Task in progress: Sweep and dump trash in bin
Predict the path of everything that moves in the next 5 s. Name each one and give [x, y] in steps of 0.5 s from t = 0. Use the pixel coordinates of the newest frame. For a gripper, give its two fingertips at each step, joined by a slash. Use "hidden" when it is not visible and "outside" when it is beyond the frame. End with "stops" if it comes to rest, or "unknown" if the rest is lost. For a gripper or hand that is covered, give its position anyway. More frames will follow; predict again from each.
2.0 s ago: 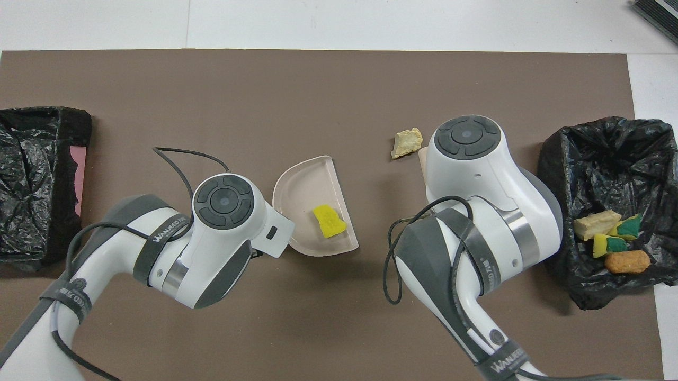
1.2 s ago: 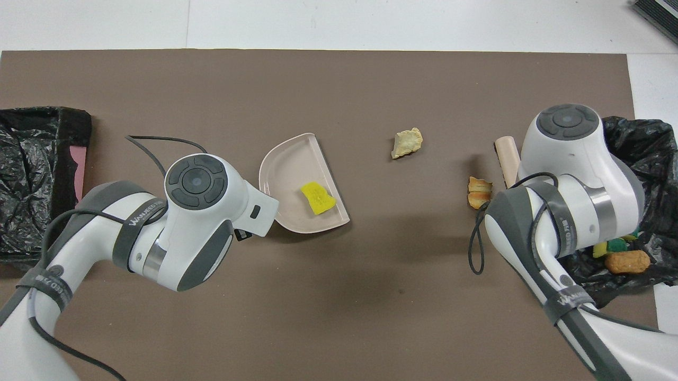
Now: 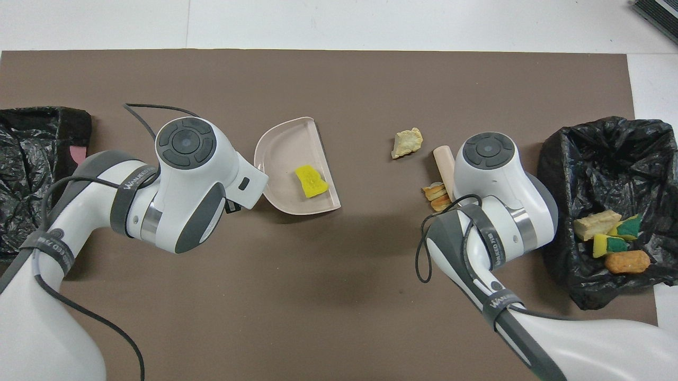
beige dustpan: [286, 174] [291, 187] [293, 203] [293, 208] [289, 202] [287, 199] [283, 197] [279, 195] [258, 192] [169, 180] [37, 175]
beige hand brush: [460, 210] [405, 220] [377, 221] [406, 200] [437, 181] [436, 176] [380, 198] [360, 207] [382, 202] [365, 225] [320, 282]
yellow sponge piece: [311, 181] [317, 195] [298, 204] [283, 204] [278, 199] [275, 196] [274, 195] [268, 194] [244, 190] [153, 179] [15, 182]
striped orange croissant piece: [436, 196] [381, 208] [333, 220] [315, 222] [311, 215] [309, 211] [308, 209] [302, 210] [278, 210] [191, 202] [56, 203]
pale bread chunk: [407, 143] [407, 143] [407, 143] [407, 143] [407, 143] [395, 145] [344, 166] [299, 184] [269, 186] [181, 176] [38, 176]
robot's left gripper: [234, 191]/[230, 178] [237, 200]/[233, 187] [242, 221]/[240, 208] [236, 224]/[233, 212] [233, 222]/[229, 209] [234, 221]/[229, 209] [231, 220]/[227, 208] [229, 219]/[225, 207] [207, 210]/[204, 197] [93, 200]/[90, 185] outside
robot's right gripper: [474, 229]/[463, 232] [423, 242]/[413, 245] [376, 250]/[365, 252] [433, 223]/[422, 226] [476, 201]/[465, 205] [453, 196]/[443, 200] [388, 221]/[379, 225] [359, 237]/[351, 242] [400, 227]/[391, 231] [377, 252]/[366, 254] [337, 312]/[326, 313]

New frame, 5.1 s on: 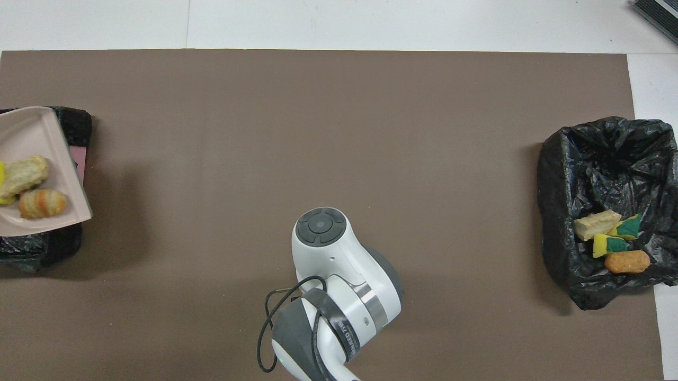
beige dustpan: [23, 175] hidden hidden hidden hidden [18, 165] [109, 127] [229, 119] [285, 121] [301, 136] [302, 145]
beige hand brush: [316, 288] [310, 301] stops
striped orange croissant piece: [42, 203] hidden hidden [19, 189] [19, 189] hidden [19, 189] hidden [19, 189] stops
pale bread chunk: [23, 176] hidden [1, 198] [2, 214] [2, 222] hidden [2, 222] hidden [2, 222] stops
robot's left gripper: outside outside outside outside outside outside [56, 183]/[41, 172] [220, 171]/[205, 167] [289, 168]/[275, 168] [306, 182]/[293, 182] [308, 189]/[291, 189]
robot's right gripper: [333, 317]/[322, 318] [322, 330]/[305, 331] [337, 316]/[295, 317] [382, 260]/[337, 263] [442, 204]/[400, 214] [503, 169]/[458, 180] [539, 156]/[491, 168] [561, 160]/[512, 169] [564, 167]/[514, 176] [593, 176]/[540, 180] [604, 176]/[551, 179]

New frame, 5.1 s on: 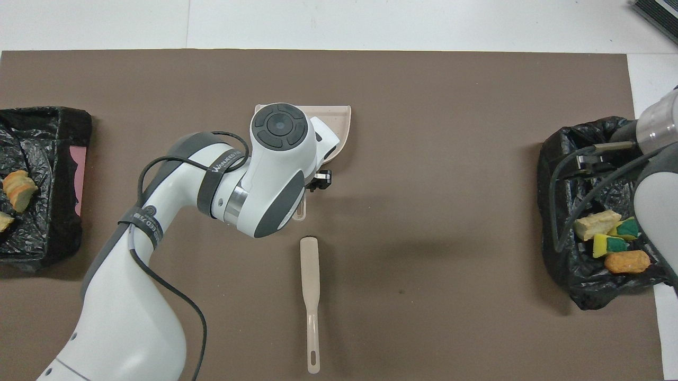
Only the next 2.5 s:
robot's left gripper: [310, 186]/[285, 186] [260, 158]/[213, 157] [122, 151]/[64, 145] [25, 183]/outside [29, 187]/outside [27, 189]/outside
robot's right gripper: [604, 176]/[551, 179] [608, 176]/[554, 178] [613, 175]/[560, 177] stops

